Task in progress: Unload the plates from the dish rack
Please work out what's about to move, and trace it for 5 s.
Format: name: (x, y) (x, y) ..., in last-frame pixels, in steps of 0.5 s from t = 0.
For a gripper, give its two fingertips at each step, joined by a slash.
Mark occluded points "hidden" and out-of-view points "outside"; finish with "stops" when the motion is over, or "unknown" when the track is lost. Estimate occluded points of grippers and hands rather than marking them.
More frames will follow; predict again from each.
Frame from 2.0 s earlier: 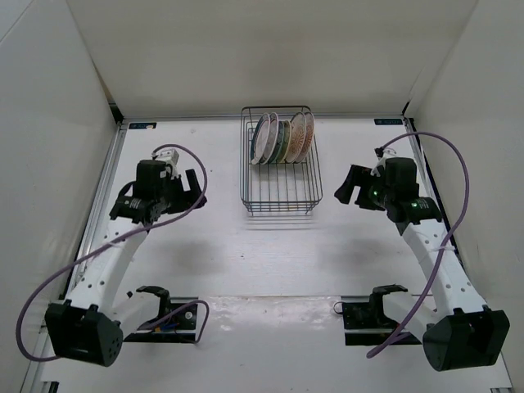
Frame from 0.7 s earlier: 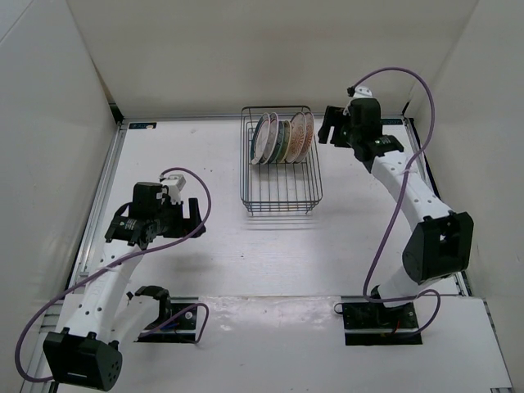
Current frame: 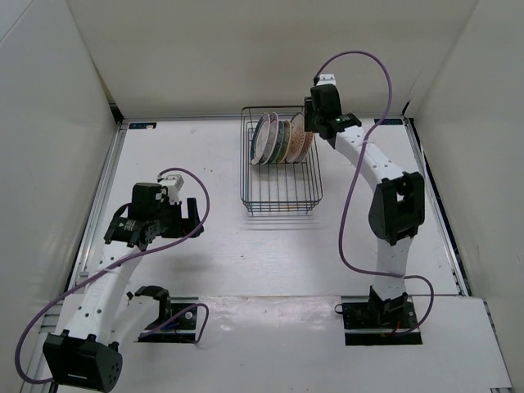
white plate with orange sunburst: (305, 138) (304, 138) (304, 136) (311, 125) (338, 125) (332, 205) (309, 251) (300, 251) stops
robot's right gripper: (311, 122)/(324, 122) (314, 129)/(318, 129) (313, 126)/(313, 126) (322, 107)/(322, 107) (360, 117)/(360, 117) (348, 201)/(349, 201) (326, 240)/(326, 240) (319, 243)/(319, 243) (321, 251)/(326, 253) (317, 246)/(331, 251) (340, 236)/(366, 242)

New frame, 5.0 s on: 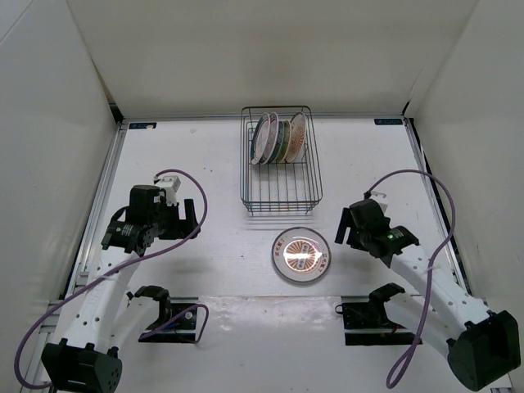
white plate with orange sunburst: (296, 138) (296, 138) (296, 138) (296, 138) (296, 138) (296, 138) (298, 138) (302, 135) (314, 129) (325, 151) (324, 203)
robot's right gripper: (340, 236)/(366, 242) (340, 193)/(368, 197) (312, 135)/(336, 137) (294, 134)/(314, 134) (301, 128)/(313, 129) (308, 129)/(308, 129) (310, 129)/(310, 129) (316, 118)/(316, 118) (326, 110)/(326, 110) (359, 136)/(359, 136) (348, 204)/(348, 204)

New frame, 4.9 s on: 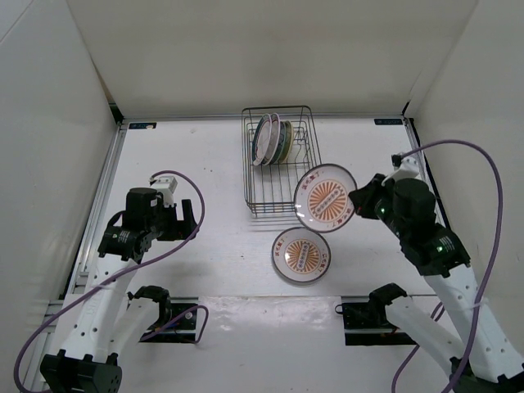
white plate with orange sunburst: (326, 198) (312, 233) (305, 250) (306, 252) (308, 254) (308, 255) (306, 255) (305, 255) (303, 255) stops
robot's right gripper: (351, 193)/(351, 193) (335, 240)/(335, 240) (326, 245)/(326, 245) (325, 246)/(332, 249) (332, 254)/(340, 257) (339, 253)/(342, 254) (336, 253)/(336, 253) (330, 256)/(330, 256) (325, 256)/(325, 256) (319, 255)/(319, 255) (321, 227)/(339, 231)

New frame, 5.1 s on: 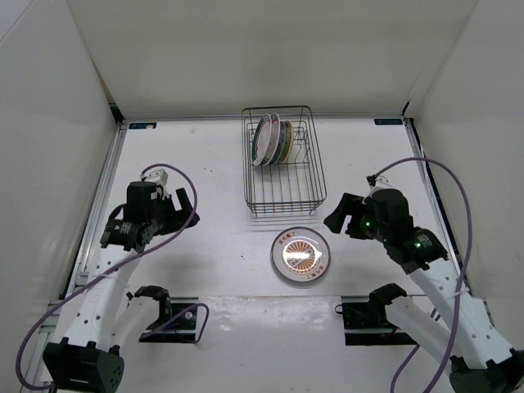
white plate with green and red rim: (261, 140) (261, 140) (261, 140) (261, 139) (261, 138) (260, 134) (260, 106) (207, 160) (183, 198) (185, 215) (186, 219)
robot's left gripper: (173, 224)/(198, 217) (212, 146)/(231, 141) (252, 123)/(269, 124) (265, 130)/(275, 133) (269, 132)/(273, 133) (263, 134)/(264, 135) (264, 115)/(265, 116) (207, 175)/(208, 175) (201, 206)/(201, 207) (203, 217)/(203, 218) (204, 224)/(213, 226)
robot's right gripper: (325, 220)/(347, 224) (344, 237)/(371, 238) (351, 239)/(379, 240) (351, 239)/(379, 240) (352, 239)/(380, 240) (352, 239)/(380, 240) (352, 239)/(380, 240) (349, 240)/(377, 240) stops

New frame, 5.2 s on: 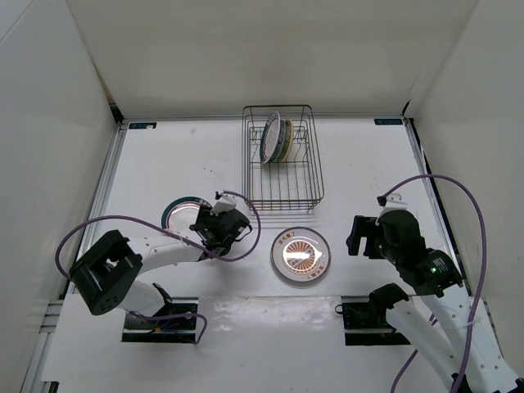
robot's left gripper: (199, 223)/(217, 227) (205, 199)/(234, 204) (220, 134)/(251, 143) (246, 113)/(272, 121) (255, 114)/(278, 120) (258, 119)/(280, 125) (258, 123)/(280, 129) (260, 124)/(281, 130) (263, 131)/(280, 136) (273, 136)/(279, 138) (274, 137)/(275, 137)

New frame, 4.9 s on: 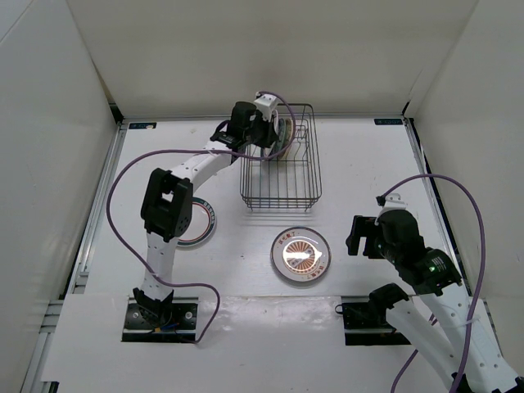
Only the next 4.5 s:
white plate with lettered green rim: (269, 136) (269, 123) (258, 114) (217, 152) (180, 200) (177, 215) (182, 217) (185, 218) stops
robot's left gripper: (275, 137)/(277, 137) (271, 132)/(272, 133) (265, 104)/(266, 105) (219, 161)/(220, 162) (193, 214)/(193, 214) (196, 223)/(196, 224) (200, 225)/(200, 225) (203, 220)/(208, 222) (195, 217)/(217, 229) (205, 209)/(232, 219)

